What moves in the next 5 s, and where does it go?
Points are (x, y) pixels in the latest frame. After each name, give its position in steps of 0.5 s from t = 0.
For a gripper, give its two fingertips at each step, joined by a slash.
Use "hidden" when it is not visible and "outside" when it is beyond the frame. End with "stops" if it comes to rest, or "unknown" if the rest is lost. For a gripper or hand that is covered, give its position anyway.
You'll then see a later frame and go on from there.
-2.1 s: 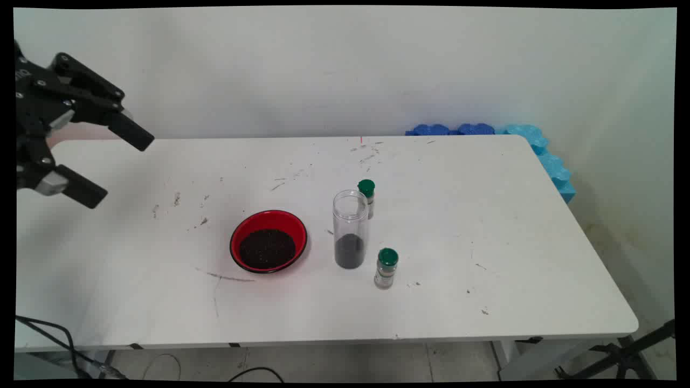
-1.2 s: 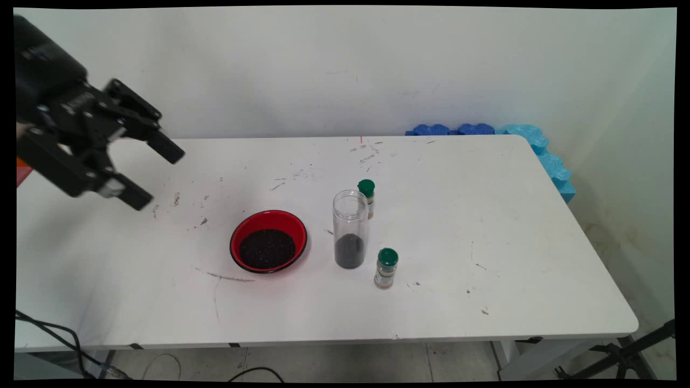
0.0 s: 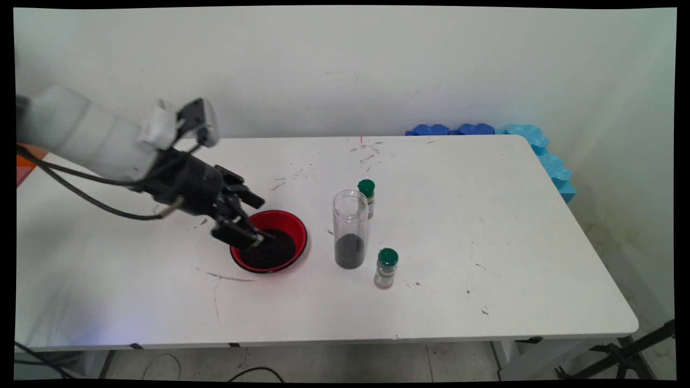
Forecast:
clear plastic jar: (350, 230) (350, 230) (350, 230) (350, 230) (350, 230) (350, 229) (351, 227) (340, 223) (316, 207) (286, 192) (254, 177)
black two-finger gripper: (271, 242)/(262, 204) (308, 239)/(293, 206) (331, 240)/(315, 209) (343, 242)/(327, 211) (351, 242)/(335, 211) (357, 239)/(343, 210) (359, 237)/(347, 213) (347, 233)/(338, 211) (323, 218)/(316, 196) (291, 202)/(287, 179) (258, 187)/(257, 164)

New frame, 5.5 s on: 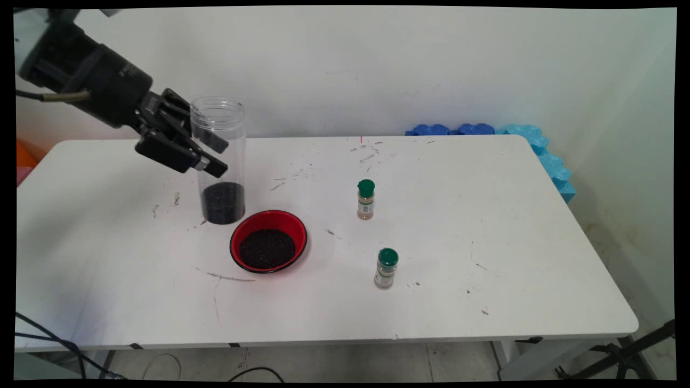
clear plastic jar: (220, 161) (212, 190) (204, 220) (198, 250) (206, 277) (219, 287) (235, 282) (251, 275) (262, 268) (272, 257) (280, 247)
black two-finger gripper: (222, 171)/(224, 148) (215, 198)/(216, 175) (208, 225)/(208, 203) (205, 252)/(202, 232) (217, 273)/(205, 262) (233, 277)/(211, 276) (250, 268)/(222, 278) (265, 255)/(237, 275) (272, 245)/(245, 271) (279, 233)/(254, 265) (284, 222)/(261, 258)

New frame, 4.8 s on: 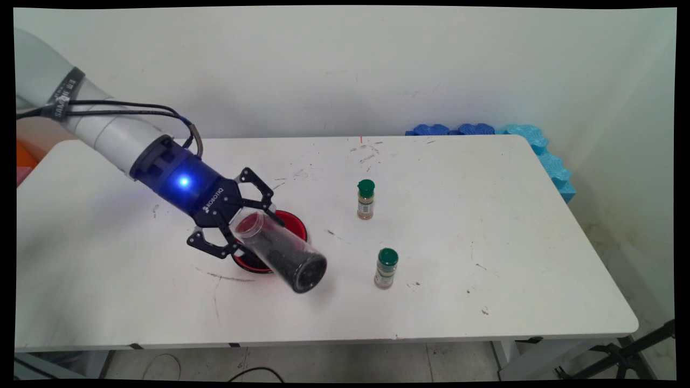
clear plastic jar: (278, 251) (284, 240) (288, 230) (297, 219) (308, 207) (313, 195) (317, 184) (320, 177) (320, 172) stops
black two-finger gripper: (284, 225)/(259, 261) (285, 216)/(264, 253) (286, 209)/(269, 244) (291, 201)/(279, 233) (301, 194)/(292, 222) (306, 184)/(298, 213) (309, 175)/(302, 204) (310, 168)/(304, 197) (310, 164)/(305, 193) stops

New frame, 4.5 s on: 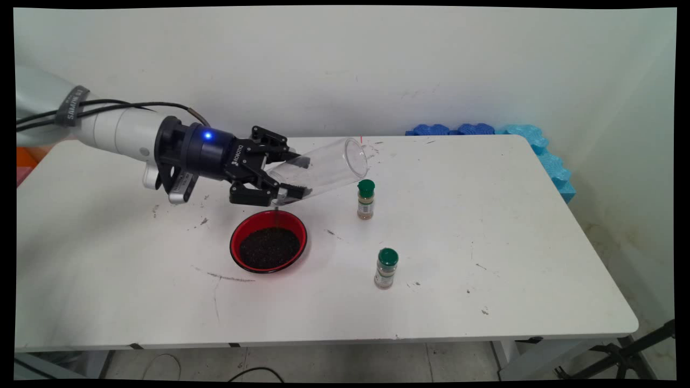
clear plastic jar: (318, 170) (315, 171) (313, 171) (308, 177) (300, 188) (291, 197) (286, 196) (283, 183) (279, 170) (281, 159) (292, 149)
black two-finger gripper: (308, 163)/(303, 193) (307, 163)/(301, 193) (305, 164)/(300, 194) (302, 166)/(295, 198) (296, 170)/(285, 205) (292, 174)/(275, 210) (291, 174)/(270, 206) (289, 166)/(269, 189) (287, 158)/(267, 172) (289, 152)/(271, 156) (299, 150)/(287, 142)

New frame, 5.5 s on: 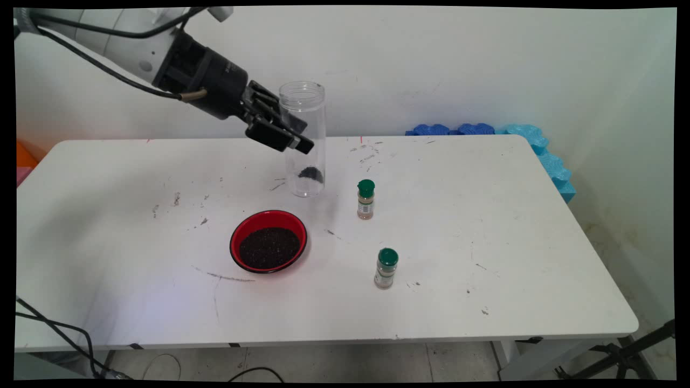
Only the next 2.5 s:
clear plastic jar: (304, 139) (316, 154) (327, 170) (337, 186) (341, 204) (345, 219)
black two-finger gripper: (310, 148)/(303, 127) (323, 163)/(314, 142) (335, 178)/(326, 156) (344, 195)/(334, 172) (349, 214)/(338, 192) (353, 230)/(341, 207)

